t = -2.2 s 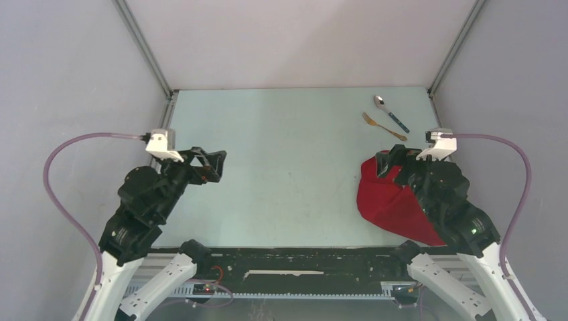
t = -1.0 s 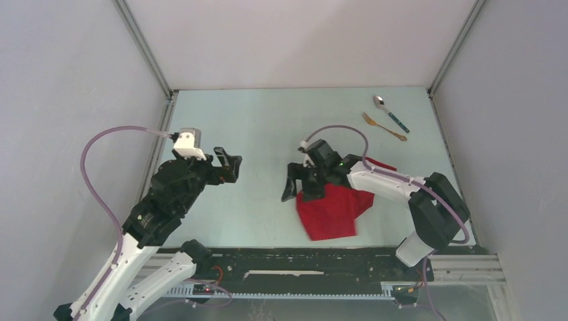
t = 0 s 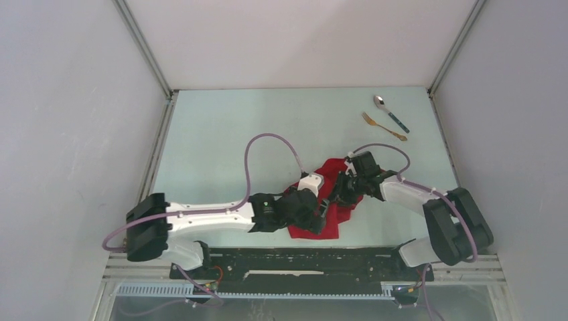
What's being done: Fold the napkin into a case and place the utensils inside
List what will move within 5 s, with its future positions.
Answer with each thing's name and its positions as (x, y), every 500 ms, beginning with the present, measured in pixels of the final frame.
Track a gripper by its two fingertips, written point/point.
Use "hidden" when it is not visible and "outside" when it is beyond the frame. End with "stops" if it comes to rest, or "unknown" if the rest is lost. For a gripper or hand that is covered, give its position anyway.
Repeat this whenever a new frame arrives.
red cloth napkin: (324, 198) (310, 197) (310, 191) (310, 190) (309, 190) (307, 191) (304, 194) (301, 196) (298, 195) stops
robot's left gripper: (304, 213)/(324, 222) (273, 207)/(296, 211) (278, 208)/(299, 218) (280, 204)/(303, 217) (277, 207)/(281, 209) (264, 213)/(264, 213) (263, 211)/(264, 212) (257, 195)/(257, 195) (236, 176)/(236, 176) (233, 183)/(233, 183) (233, 180)/(233, 180)
robot's right gripper: (325, 203)/(327, 204) (295, 201)/(295, 201) (296, 196)/(296, 196) (294, 191)/(294, 191) (303, 187)/(312, 196) (345, 187)/(365, 194) (344, 199)/(356, 210) (343, 193)/(343, 193) (365, 156)/(382, 163) (307, 218)/(326, 208) (281, 239)/(297, 223)

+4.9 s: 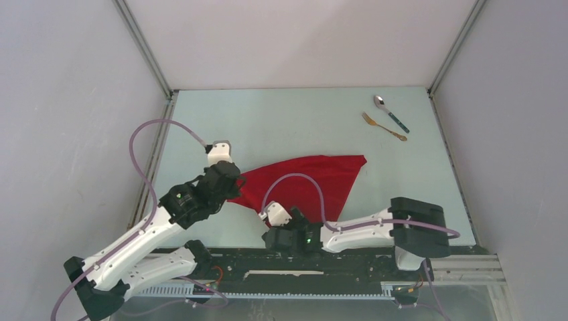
red cloth napkin: (300, 192) (280, 186) (255, 178) (275, 171) (276, 168) stops
robot's left gripper: (233, 180)/(233, 180) (218, 163)/(218, 163) (189, 130)/(189, 130) (233, 117)/(233, 117) (201, 110)/(225, 109) (237, 185)/(259, 179) (233, 210)/(255, 203) (228, 223)/(250, 212) (205, 210)/(224, 191) (206, 216)/(225, 198) (207, 217)/(225, 199)
robot's right gripper: (281, 241)/(298, 225) (305, 201)/(305, 201) (299, 144)/(299, 144) (310, 120)/(311, 120) (332, 124)/(351, 123) (317, 180)/(332, 183) (321, 184)/(335, 189) (342, 179)/(358, 185) (352, 190)/(369, 199) (347, 199)/(356, 206) (345, 197)/(356, 203)

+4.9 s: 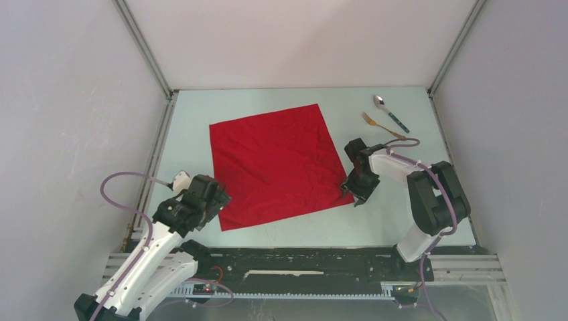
robot's left gripper: (207, 216)/(225, 198) (206, 217)/(225, 199) (206, 217)/(225, 199) (206, 216)/(225, 199) (211, 224)/(229, 206) (218, 233)/(229, 220) (217, 235)/(227, 221) (220, 230)/(227, 220) (223, 221)/(223, 221) (215, 172)/(215, 172) (165, 132)/(165, 132)
robot's right gripper: (346, 198)/(356, 205) (346, 196)/(356, 202) (348, 197)/(358, 203) (348, 198)/(353, 201) (347, 200)/(347, 200) (345, 197)/(345, 197) (345, 197)/(345, 197) (346, 200)/(346, 200) (346, 200)/(346, 200) (335, 171)/(335, 171) (360, 134)/(360, 134)

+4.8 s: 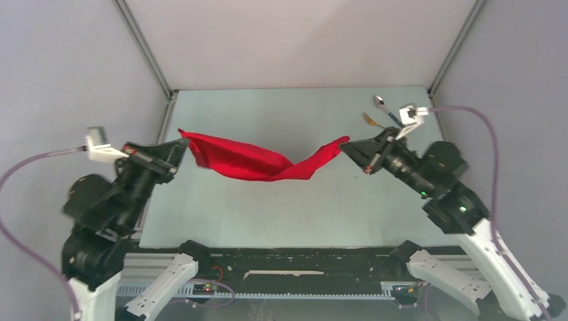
red cloth napkin: (264, 159) (274, 178) (287, 183) (287, 177) (287, 188) (287, 191) stops
robot's left gripper: (188, 136)/(188, 136) (190, 108)/(190, 108) (224, 130)/(224, 130) (230, 136)/(230, 136) (227, 193)/(227, 193) (226, 213)/(226, 213) (225, 214)/(225, 214) (225, 216)/(225, 216) (225, 217)/(225, 217) (224, 219)/(224, 219) (213, 225)/(229, 209)
robot's right gripper: (340, 144)/(340, 144) (362, 103)/(362, 103) (343, 119)/(343, 119) (335, 125)/(335, 125) (342, 181)/(342, 181) (345, 198)/(345, 198) (345, 204)/(345, 204) (344, 208)/(344, 208) (346, 209)/(346, 209) (345, 209)/(345, 209) (344, 207)/(357, 212)

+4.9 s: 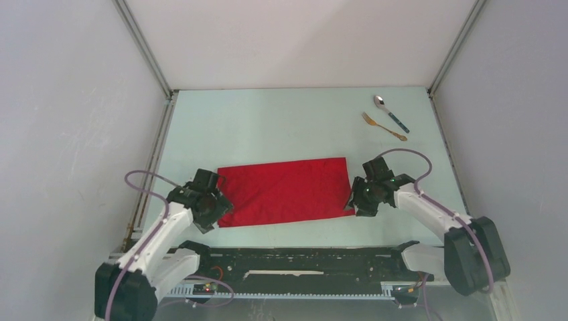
robot's left gripper: (213, 226)/(229, 212) (224, 214)/(241, 200) (225, 220)/(242, 206) (225, 220)/(242, 206) (225, 220)/(242, 206) (224, 215)/(242, 199) (226, 194)/(243, 179) (225, 172)/(238, 154) (218, 170)/(231, 152) (221, 163)/(235, 145) (218, 170)/(232, 152)
robot's right gripper: (345, 209)/(356, 214) (331, 199)/(346, 206) (337, 198)/(354, 204) (334, 198)/(348, 205) (338, 193)/(350, 200) (331, 202)/(345, 208) (329, 192)/(347, 199) (320, 151)/(332, 162) (327, 152)/(339, 163) (316, 141)/(328, 151) (328, 146)/(340, 157)

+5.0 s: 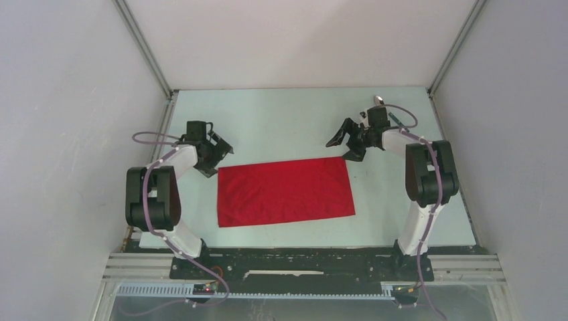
red cloth napkin: (284, 192) (284, 192) (286, 192) (286, 192) (286, 192) (283, 192) (308, 190) (329, 188) (311, 190) (304, 190) (301, 191)
robot's left gripper: (217, 170)/(231, 153) (225, 170)/(240, 154) (226, 163)/(248, 153) (222, 182)/(245, 175) (218, 188)/(241, 182) (216, 186)/(238, 181) (220, 186)/(242, 181) (222, 187)/(244, 182) stops
robot's right gripper: (328, 146)/(341, 157) (324, 151)/(337, 161) (337, 171)/(356, 175) (336, 188)/(355, 189) (338, 190)/(353, 190) (341, 189)/(341, 189) (369, 188)/(369, 188) (381, 185)/(381, 185) (319, 187)/(319, 187) (291, 190)/(291, 190) (284, 190)/(284, 190)

